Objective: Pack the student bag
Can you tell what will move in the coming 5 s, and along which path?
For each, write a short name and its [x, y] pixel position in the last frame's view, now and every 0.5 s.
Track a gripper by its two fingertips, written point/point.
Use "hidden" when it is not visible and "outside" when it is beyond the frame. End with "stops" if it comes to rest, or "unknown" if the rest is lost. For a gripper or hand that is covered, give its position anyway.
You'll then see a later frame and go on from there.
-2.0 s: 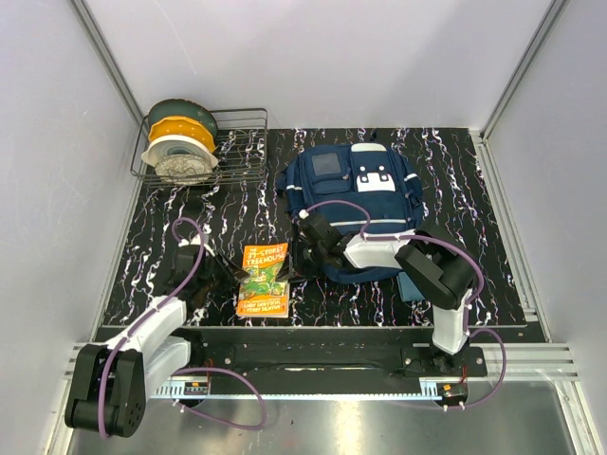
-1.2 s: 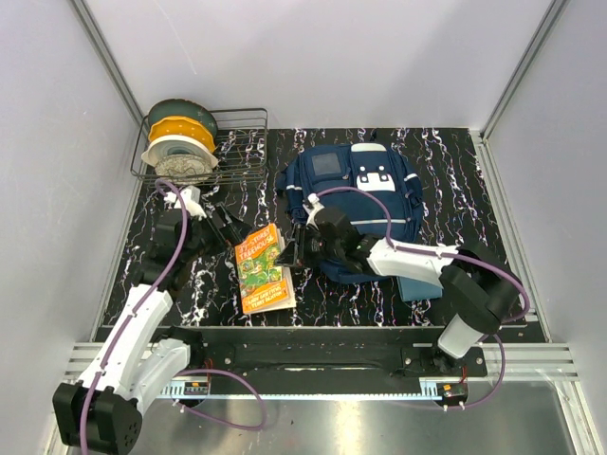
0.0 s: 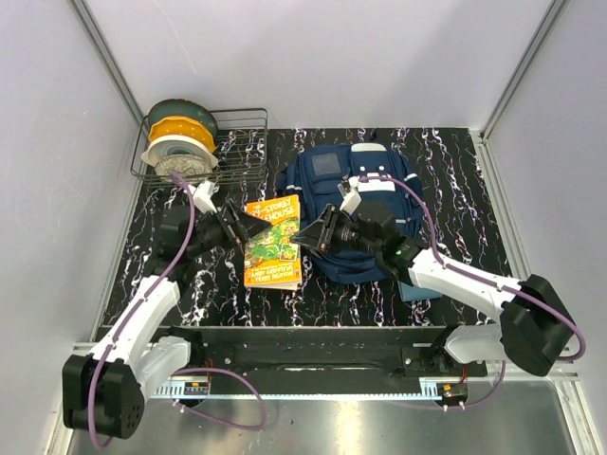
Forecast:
orange paperback book: [272, 242] [269, 233] [271, 232] [278, 210] [281, 216] [285, 223] [288, 229] [290, 237] [296, 233] [291, 212] [285, 189]
left gripper: [271, 225]/[252, 242] [275, 206]/[258, 216] [279, 206]/[262, 215] [282, 183]/[266, 194] [284, 189]/[270, 197] [286, 195]/[273, 201] [288, 202]/[277, 206] [292, 215]/[281, 214] [296, 211]/[285, 211] [283, 192]/[271, 197] [268, 172]/[256, 183]
right gripper: [290, 239]/[301, 246] [288, 244]/[299, 249] [291, 232]/[302, 239] [293, 234]/[303, 240] [294, 240]/[305, 244] [296, 245]/[307, 249] [297, 251]/[309, 253] [300, 259]/[314, 259] [302, 250]/[316, 252] [309, 235]/[324, 243] [316, 219]/[332, 234]

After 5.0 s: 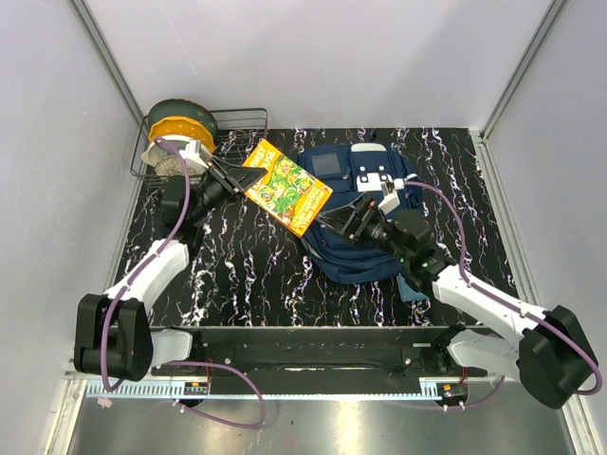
orange paperback book: [285, 188] [295, 191] [299, 191] [366, 196] [450, 212] [471, 222] [464, 225] [457, 228] [460, 233] [442, 242] [415, 245]
left gripper: [267, 171]/[255, 182] [276, 173]/[264, 184] [279, 174]/[266, 184] [301, 185]/[283, 201] [362, 252]/[340, 261] [387, 271]/[362, 286] [379, 268]/[359, 280] [373, 266]/[356, 274] [371, 266]/[357, 272] [360, 223]/[350, 227] [354, 191]/[347, 194]
right gripper: [317, 218]/[333, 233] [306, 207]/[321, 219] [310, 204]/[323, 216] [376, 212]/[384, 227] [446, 228]/[441, 242] [467, 238]/[460, 252] [461, 241]/[456, 254] [455, 243]/[452, 256] [458, 247]/[453, 261] [443, 255]/[443, 269] [420, 257]/[425, 270]

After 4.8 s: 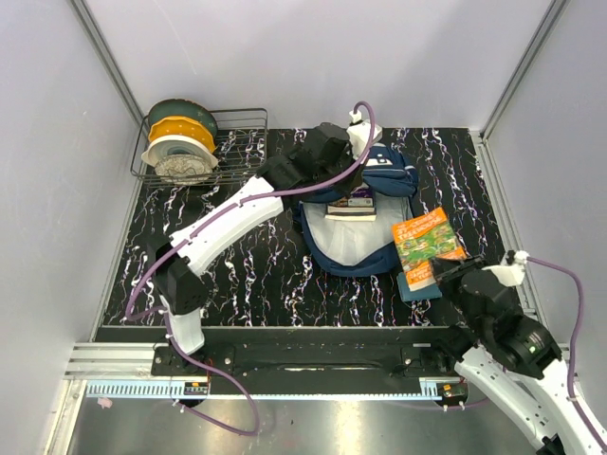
orange paperback book: [429, 248] [387, 239] [367, 219] [363, 203] [358, 194] [356, 192] [356, 192] [356, 192] hidden hidden hidden
left gripper: [353, 192]/[345, 195] [358, 189]/[350, 192] [362, 188]/[355, 191] [362, 188]/[355, 191] [362, 188]/[354, 192] [360, 192]/[353, 196] [359, 194]/[351, 198] [357, 197]/[347, 201] [362, 204]/[346, 218] [314, 197]/[316, 227] [308, 194]/[312, 222]
right gripper: [432, 261]/[436, 274] [394, 249]/[401, 262] [373, 230]/[381, 243] [371, 214]/[376, 226] [362, 204]/[364, 216] [362, 198]/[358, 211] [371, 204]/[366, 221] [401, 238]/[410, 259] [428, 237]/[428, 252] [407, 231]/[418, 244] [398, 234]/[413, 247]

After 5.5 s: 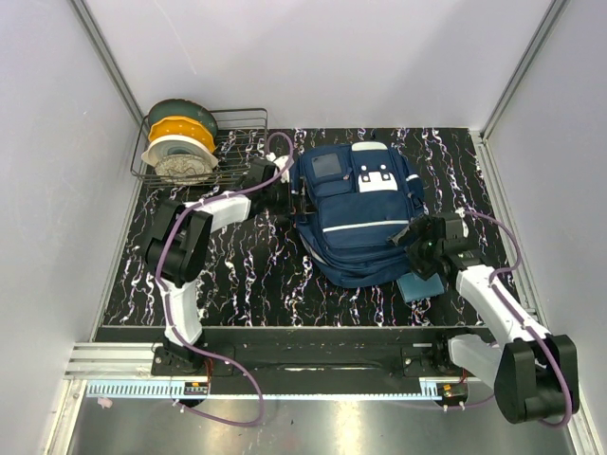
navy blue backpack: [358, 211] [357, 209] [368, 197] stops
left gripper: [307, 191]/[311, 213] [305, 200]/[309, 211] [327, 220]/[334, 235] [331, 213]/[339, 234] [330, 211]/[339, 233] [321, 213]/[328, 230] [316, 222]/[318, 231] [314, 222]/[316, 230] stops
right gripper: [391, 239]/[409, 252] [395, 233]/[404, 245] [410, 169]/[426, 187] [408, 190]/[426, 209] [370, 252]/[383, 266] [361, 253]/[361, 270] [336, 247]/[336, 261] [327, 242]/[327, 254] [317, 237]/[317, 247] [313, 234]/[312, 243] [316, 233]/[314, 242]

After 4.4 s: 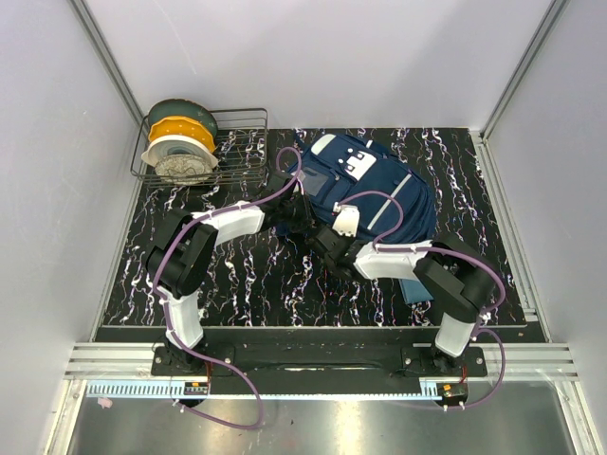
navy blue backpack: [363, 196] [363, 196] [363, 196] [361, 197] [358, 199] [355, 200] [351, 202] [348, 201] stops
left gripper: [311, 222]/[312, 229] [311, 222]/[312, 229] [310, 221]/[311, 228] [309, 217]/[312, 226] [306, 207]/[312, 221] [303, 197]/[311, 217] [300, 194]/[311, 219] [304, 224]/[314, 252] [316, 230]/[330, 247] [318, 237]/[327, 246] [303, 232]/[310, 239]
right gripper: [312, 234]/[312, 243] [316, 233]/[314, 242] [315, 232]/[313, 241] [328, 242]/[326, 249] [338, 250]/[336, 257] [347, 257]/[345, 265] [355, 263]/[352, 271] [349, 262]/[346, 268] [350, 262]/[347, 269] [357, 262]/[353, 271] [362, 263]/[359, 271]

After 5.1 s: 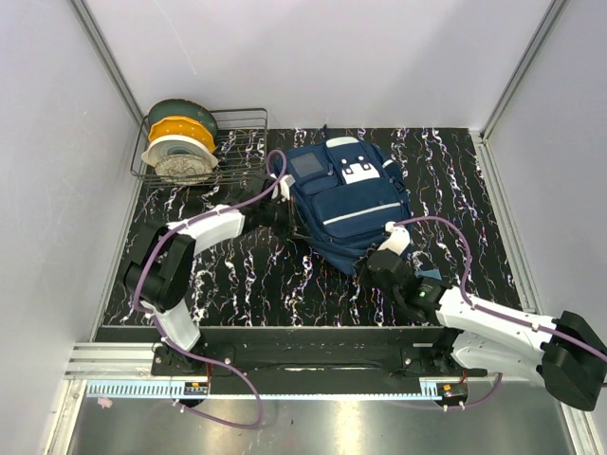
navy blue backpack: [346, 203] [342, 204] [341, 204] [341, 203] [341, 202] [338, 202] [335, 203] [332, 203] stops
left gripper: [301, 231]/[307, 238] [291, 199]/[302, 224] [307, 229]/[321, 256] [309, 238]/[319, 254] [307, 242]/[314, 248] [302, 238]/[311, 250] [296, 233]/[309, 251] [295, 230]/[310, 255] [297, 237]/[307, 250] [290, 237]/[296, 243] [276, 230]/[283, 237]
right gripper: [362, 264]/[359, 271] [363, 264]/[360, 272] [352, 264]/[350, 272] [346, 264]/[344, 272] [341, 264]/[339, 272] stops

